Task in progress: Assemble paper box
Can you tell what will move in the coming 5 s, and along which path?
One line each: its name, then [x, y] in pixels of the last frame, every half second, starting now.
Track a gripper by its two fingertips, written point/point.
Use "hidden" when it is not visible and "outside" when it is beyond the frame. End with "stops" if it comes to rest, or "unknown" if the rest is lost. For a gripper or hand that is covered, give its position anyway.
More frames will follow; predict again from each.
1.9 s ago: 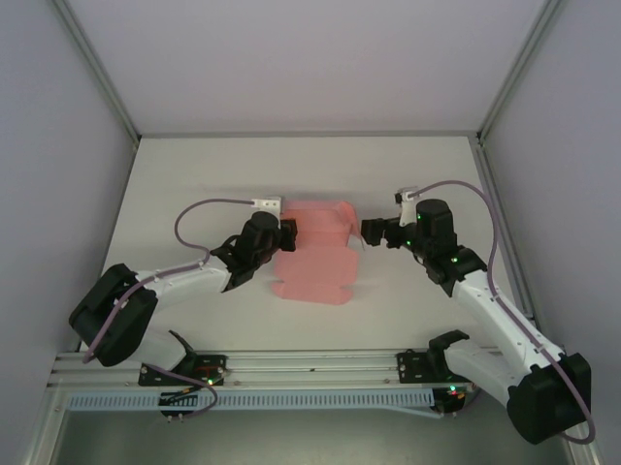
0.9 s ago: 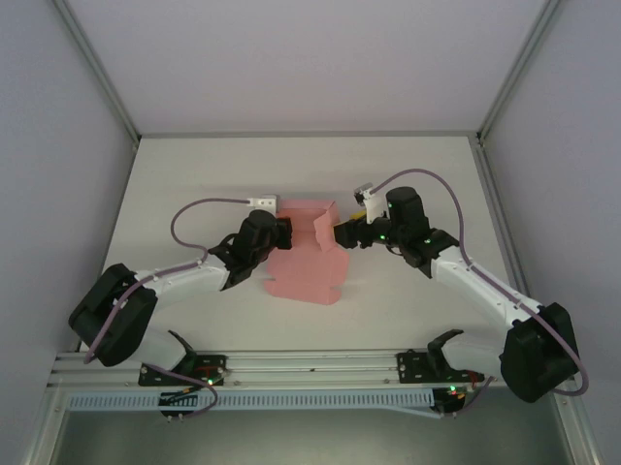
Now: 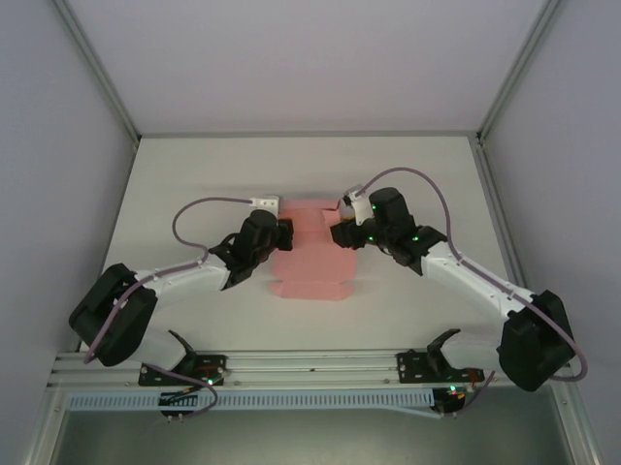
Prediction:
pink paper box: [313, 250] [323, 243] [325, 242] [323, 242] [312, 249] [299, 258] [295, 257] [297, 250] [299, 244] stops
robot's left gripper: [289, 220]/[290, 220] [291, 219]/[291, 219] [289, 218]/[290, 217] [289, 221]/[290, 221] [284, 215]/[285, 215] [303, 218]/[304, 218] [305, 213]/[305, 214] [313, 230]/[313, 232] [321, 216]/[319, 241] [287, 165]/[313, 193] [196, 200]/[233, 194]
robot's right gripper: [330, 226]/[342, 219] [345, 210]/[347, 210] [351, 205]/[353, 205] [345, 209]/[353, 208] [317, 217]/[349, 205] [350, 211]/[384, 208] [394, 241]/[428, 248] [398, 248]/[432, 258] [396, 252]/[430, 261] [365, 250]/[399, 248] [309, 231]/[334, 215]

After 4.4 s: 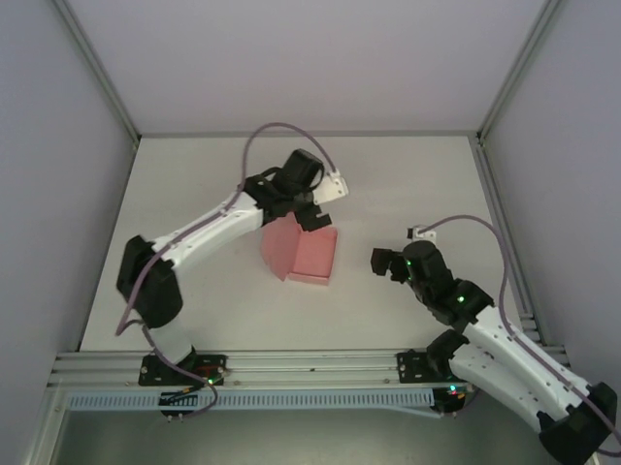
pink paper box: [299, 244] [299, 244] [299, 244] [287, 222] [314, 222] stops
robot's left gripper: [311, 177]/[326, 212] [199, 189]/[238, 186] [196, 211]/[233, 203] [194, 211]/[231, 203] [206, 209]/[241, 202] [230, 201]/[263, 202] [266, 185]/[291, 197] [279, 187]/[291, 196] [285, 193]/[293, 200] [273, 188]/[282, 197] [285, 191]/[289, 196]
robot's right gripper: [378, 250]/[412, 253] [316, 233]/[344, 218] [306, 229]/[319, 219] [316, 226]/[316, 226] [339, 239]/[339, 239] [330, 229]/[355, 230] [338, 203]/[367, 193] [343, 205]/[353, 200] [345, 206]/[352, 202] [345, 205]/[346, 204] [344, 204]/[345, 203]

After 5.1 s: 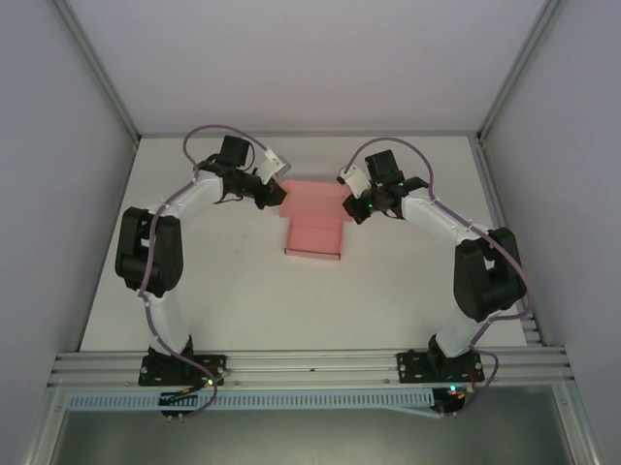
pink paper box: [315, 217] [319, 215] [319, 205] [321, 208] [322, 221] [328, 225] [332, 228] [332, 230] [330, 232] [325, 234] [322, 236]
robot's left gripper: [289, 195]/[289, 195] [294, 191]/[294, 191] [295, 181]/[295, 181] [299, 186]/[299, 186] [304, 205]/[304, 205] [303, 219]/[303, 219] [306, 221]/[306, 221] [308, 223]/[308, 223] [295, 232]/[311, 238] [278, 217]/[309, 224] [282, 219]/[299, 219]
robot's right gripper: [345, 204]/[345, 203] [349, 202]/[349, 201] [346, 192]/[346, 192] [348, 196]/[349, 196] [348, 219]/[352, 219] [331, 229]/[363, 228] [345, 244]/[376, 241] [361, 214]/[394, 224] [351, 227]/[382, 236] [344, 226]/[375, 235] [337, 228]/[368, 234]

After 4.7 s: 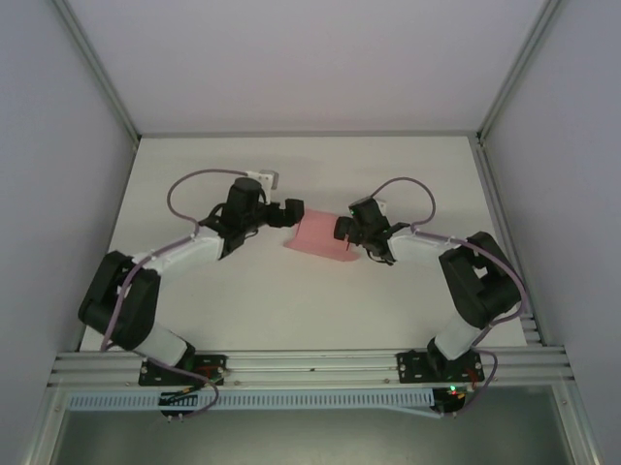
robot's left gripper: [271, 200]/[300, 202] [288, 222]/[301, 221] [299, 223]/[302, 222] [293, 225]/[294, 225] [292, 227]/[294, 226] [283, 218]/[300, 214] [309, 205]/[327, 239] [307, 217]/[322, 253] [300, 218]/[312, 245] [302, 225]/[308, 240] [301, 244]/[304, 258]
robot's right gripper: [341, 227]/[371, 234] [337, 228]/[368, 234] [338, 229]/[368, 235] [342, 226]/[367, 241] [325, 228]/[339, 240] [329, 222]/[336, 228] [345, 211]/[351, 222] [338, 218]/[342, 231] [340, 218]/[343, 232] [338, 209]/[343, 232] [377, 197]/[400, 211]

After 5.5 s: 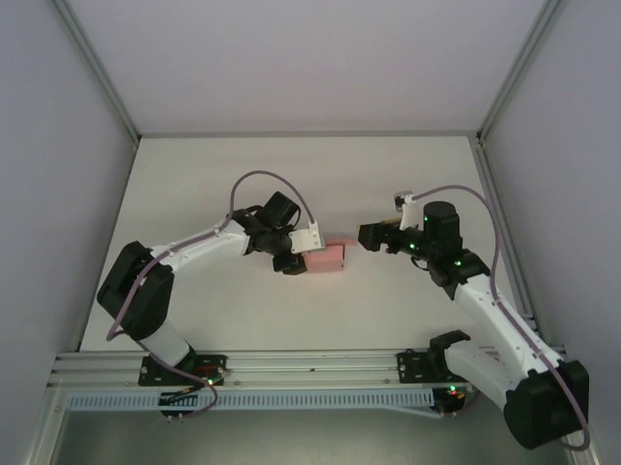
robot's left gripper: [303, 250]/[305, 265] [307, 245]/[310, 263] [307, 245]/[310, 263] [306, 245]/[310, 263] [306, 244]/[310, 261] [305, 244]/[309, 260] [306, 242]/[311, 259] [309, 241]/[314, 258] [312, 238]/[319, 258] [309, 221]/[323, 252] [286, 226]/[302, 240]
robot's right gripper: [357, 227]/[378, 222] [344, 237]/[361, 225] [344, 236]/[353, 229] [347, 232]/[348, 232] [346, 229]/[346, 229] [344, 230]/[344, 230] [346, 235]/[348, 235] [349, 239]/[350, 239] [353, 242]/[354, 242] stops

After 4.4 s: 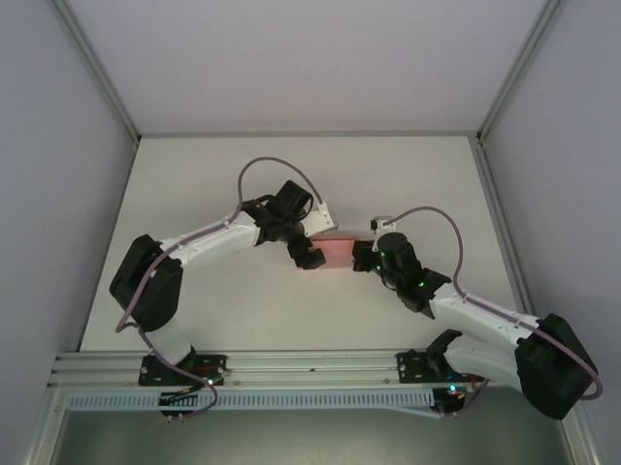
robot's left gripper: [310, 226]/[323, 256] [286, 219]/[307, 238] [291, 232]/[297, 236] [297, 239]/[298, 240] [298, 240]/[298, 240] [299, 240]/[299, 240] [300, 238]/[300, 238] [300, 243]/[300, 243] [302, 244]/[302, 244] [304, 246]/[304, 246] [299, 250]/[312, 256]
robot's right gripper: [354, 241]/[354, 241] [355, 241]/[355, 241] [356, 242]/[357, 242] [356, 242]/[356, 242] [353, 244]/[354, 244] [353, 245]/[353, 245] [353, 244]/[353, 244] [354, 246]/[354, 246] [336, 250]/[360, 249] [356, 235]/[377, 242] [351, 246]/[367, 254]

